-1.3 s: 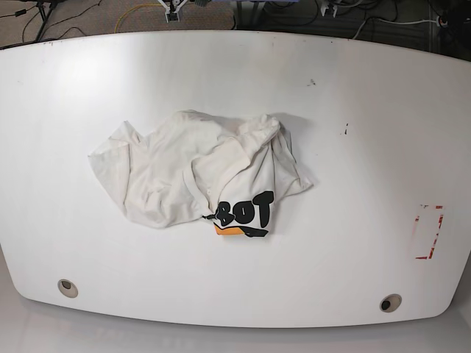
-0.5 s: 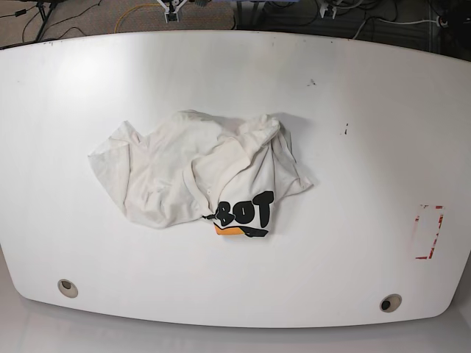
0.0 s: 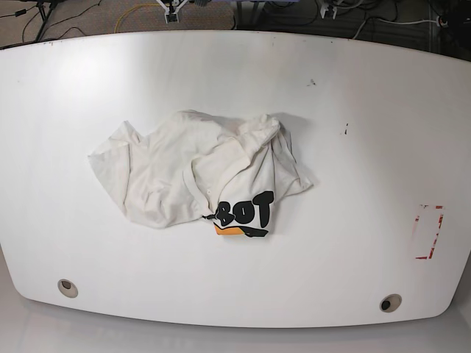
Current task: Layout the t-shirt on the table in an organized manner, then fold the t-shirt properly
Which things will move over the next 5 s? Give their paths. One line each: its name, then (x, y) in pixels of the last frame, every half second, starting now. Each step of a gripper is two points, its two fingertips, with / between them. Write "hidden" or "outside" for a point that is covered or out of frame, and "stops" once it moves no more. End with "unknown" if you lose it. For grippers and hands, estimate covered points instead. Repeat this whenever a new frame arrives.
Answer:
robot's left gripper: outside outside outside outside outside outside outside outside (376, 15)/(365, 12) (379, 56)/(368, 53) (380, 94)/(357, 87)
robot's right gripper: (192, 1)/(183, 1) (192, 1)/(182, 1) (192, 12)/(182, 12) (192, 9)/(182, 9) (189, 5)/(179, 5) outside outside outside (175, 1)/(161, 4) (173, 38)/(159, 40) (171, 86)/(157, 88)

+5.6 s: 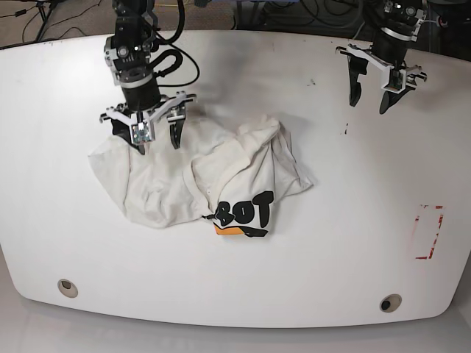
robot's left gripper: (381, 114)/(356, 108) (382, 115)/(357, 109) (382, 115)/(357, 109) (382, 115)/(357, 109) (382, 115)/(357, 108) (382, 114)/(356, 108) (382, 114)/(356, 108) (375, 130)/(351, 126) (358, 176)/(336, 177) (325, 195)/(305, 196) (313, 191)/(293, 193)
robot's right gripper: (173, 148)/(144, 152) (133, 173)/(106, 174) (142, 171)/(117, 172) (133, 194)/(108, 194) (131, 216)/(107, 215) (137, 209)/(114, 208) (142, 208)/(125, 206) (131, 200)/(130, 200) (133, 201)/(132, 201) (145, 195)/(143, 195) (149, 195)/(148, 195)

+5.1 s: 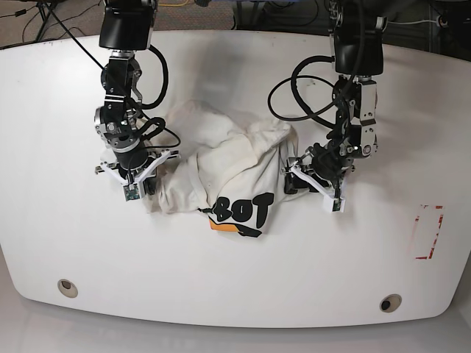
white printed t-shirt: (210, 164) (212, 163) (222, 173) (242, 199) (255, 229) (261, 263) (268, 282) (274, 288) (251, 268) (244, 207) (234, 190)
robot's left gripper: (312, 191)/(292, 193) (296, 186)/(294, 186) (324, 198)/(322, 198) (371, 216)/(370, 216) (405, 260)/(404, 260) (463, 311)/(461, 311) outside outside (458, 299)/(455, 299) (404, 186)/(402, 185) (395, 100)/(394, 99)
robot's right gripper: (150, 195)/(148, 195) (149, 194)/(147, 194) (143, 206)/(141, 206) (124, 245)/(123, 245) (102, 301)/(100, 302) outside outside outside outside (76, 240)/(74, 240) (95, 168)/(93, 168)

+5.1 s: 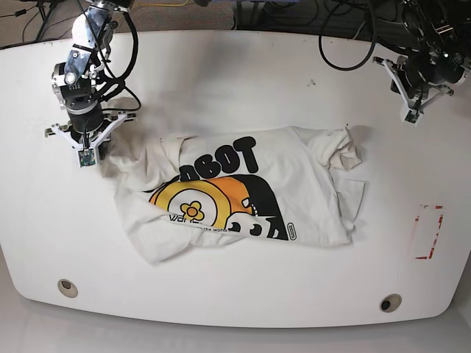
white printed t-shirt: (232, 189) (232, 189) (232, 189) (232, 189) (232, 189) (235, 188) (241, 186) (243, 186) stops
robot's left gripper: (394, 94)/(393, 94) (398, 127)/(396, 126) (395, 174)/(374, 170) (367, 198)/(349, 198) (347, 203)/(330, 202) (354, 201)/(342, 202) (374, 195)/(355, 195) (391, 186)/(370, 185) (393, 188)/(373, 189) (372, 197)/(353, 198) (360, 196)/(358, 196)
robot's right gripper: (98, 161)/(96, 161) (101, 155)/(99, 155) (102, 160)/(100, 161) (105, 161)/(104, 161) (106, 161)/(104, 161) (105, 164)/(104, 164) stops

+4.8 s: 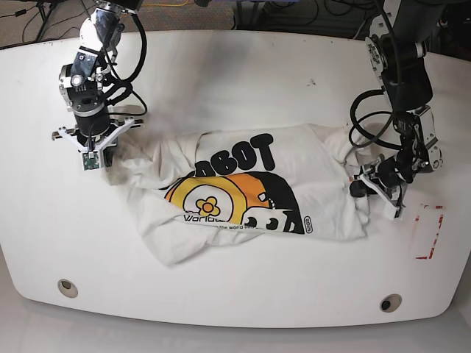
white printed t-shirt: (243, 186) (249, 184) (251, 178) (253, 173) (256, 176) (259, 190) (260, 216) (261, 242) (263, 268) (272, 230) (281, 191)
robot's left gripper: (359, 196)/(355, 196) (367, 195)/(366, 196) (381, 191)/(378, 191) (390, 188)/(389, 188) (414, 184)/(412, 184) (427, 241)/(426, 241) (461, 319)/(459, 319) outside outside outside outside
robot's right gripper: (106, 166)/(105, 166) (106, 166)/(105, 166) (106, 166)/(105, 167) (93, 173)/(92, 173) (68, 192)/(67, 192) (63, 235)/(62, 235) (47, 317)/(45, 317) outside (32, 290)/(31, 290) (64, 197)/(63, 197) (93, 140)/(92, 140)

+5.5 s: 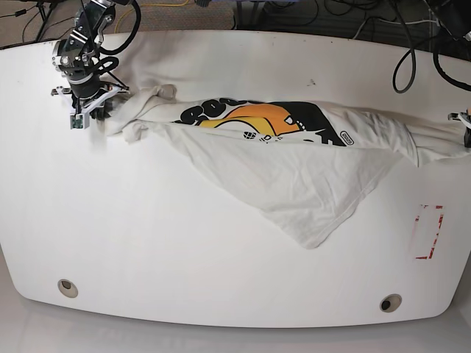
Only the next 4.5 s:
white printed t-shirt: (291, 153) (293, 149) (294, 146) (294, 145) stops
robot's left gripper: outside/(470, 150) outside outside outside outside/(450, 165) (432, 215)/(411, 211) (374, 238)/(354, 233) (355, 226)/(336, 223) (340, 221)/(322, 218) (321, 218)/(316, 217)
robot's right gripper: (98, 119)/(97, 119) (102, 117)/(100, 117) (104, 124)/(103, 124) (108, 128)/(107, 128) (108, 132)/(106, 132) (107, 132)/(106, 132) (111, 131)/(110, 131) (110, 134)/(109, 134) stops

